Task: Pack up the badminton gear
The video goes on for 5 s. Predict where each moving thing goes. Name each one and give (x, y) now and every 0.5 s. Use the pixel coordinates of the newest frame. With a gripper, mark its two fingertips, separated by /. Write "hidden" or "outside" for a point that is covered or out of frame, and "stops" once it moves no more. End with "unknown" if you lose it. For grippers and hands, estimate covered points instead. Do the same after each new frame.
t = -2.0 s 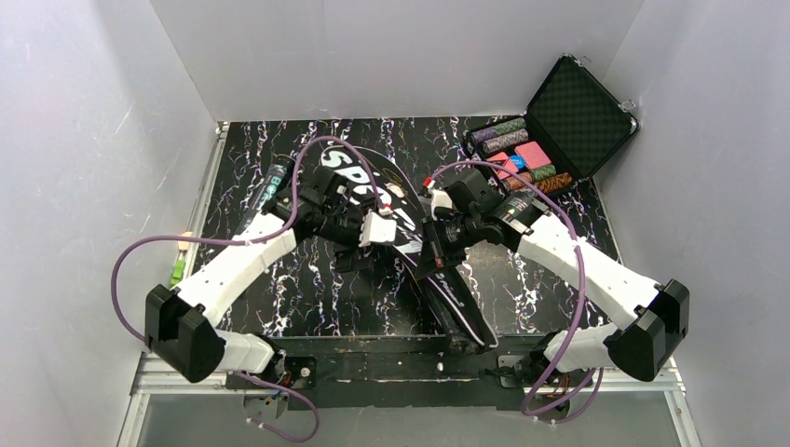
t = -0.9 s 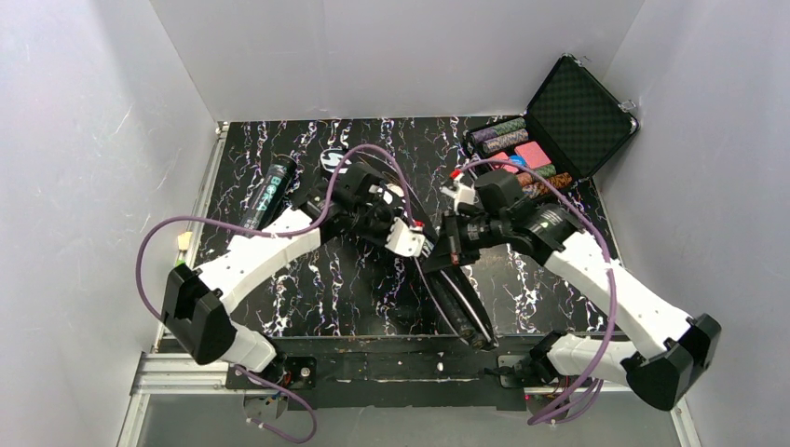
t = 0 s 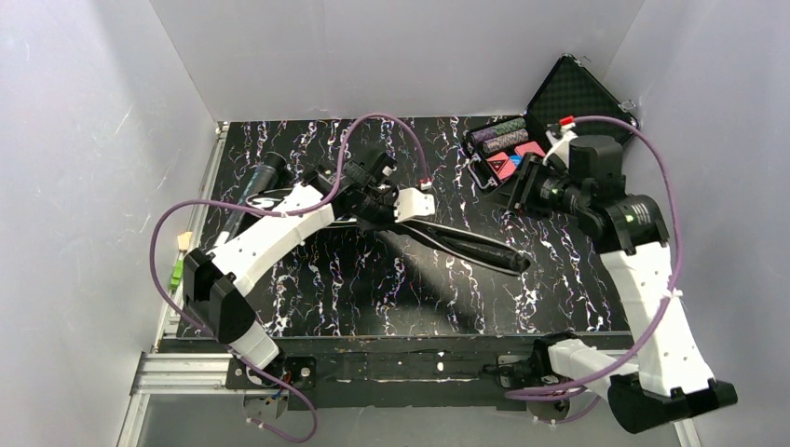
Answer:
dark shuttlecock tube: (244, 210) (230, 208) (217, 206) stops
left gripper: (397, 228)/(402, 220) (393, 217)/(398, 208) (390, 208)/(394, 198) (390, 208)/(394, 198) (391, 212)/(394, 202) (391, 215)/(395, 205) stops
right gripper: (499, 205)/(502, 194) (527, 217)/(530, 208) (549, 225)/(552, 217) (533, 209)/(535, 202) (522, 204)/(523, 197) (526, 201)/(528, 194) (530, 193)/(533, 186) (521, 193)/(523, 186) (511, 193)/(514, 186) (498, 202)/(501, 196) (459, 207)/(461, 201)

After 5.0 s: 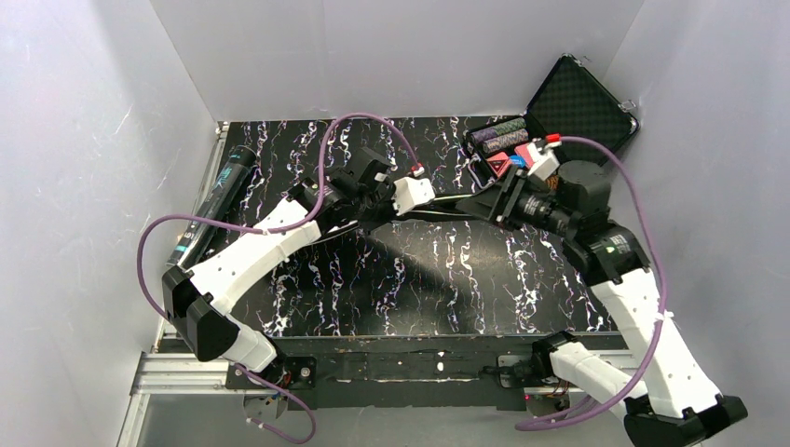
black SPORT racket bag: (375, 216) (376, 217) (377, 219) (378, 221) (376, 223) (374, 225) (373, 226) (370, 227) stops
right gripper: (456, 207)/(458, 201) (440, 209)/(443, 203) (442, 206)/(444, 199) (449, 211)/(451, 205) (442, 203)/(445, 197) (436, 195)/(438, 189) (443, 197)/(446, 191) (461, 202)/(464, 196) (501, 194)/(503, 188) (522, 190)/(525, 184) (545, 196)/(542, 179)

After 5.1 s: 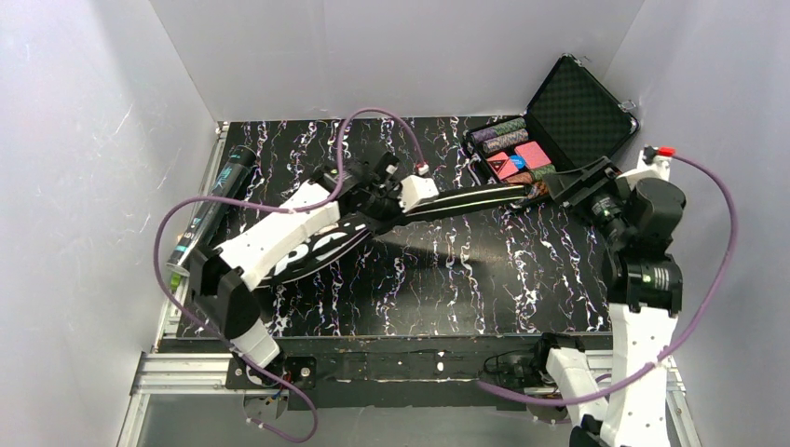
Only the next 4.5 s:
left gripper: (394, 225)/(399, 214) (400, 235)/(404, 223) (398, 250)/(404, 231) (344, 182)/(353, 155) (305, 216)/(303, 183) (297, 229)/(292, 197) (302, 240)/(296, 212) (305, 245)/(298, 220) (302, 237)/(296, 211) (302, 237)/(296, 211)
right gripper: (548, 198)/(544, 178) (549, 204)/(542, 183) (543, 203)/(544, 186) (543, 195)/(541, 179) (534, 221)/(543, 201) (526, 233)/(537, 210) (514, 241)/(520, 219) (511, 243)/(517, 221) (513, 235)/(521, 211) (513, 235)/(521, 211)

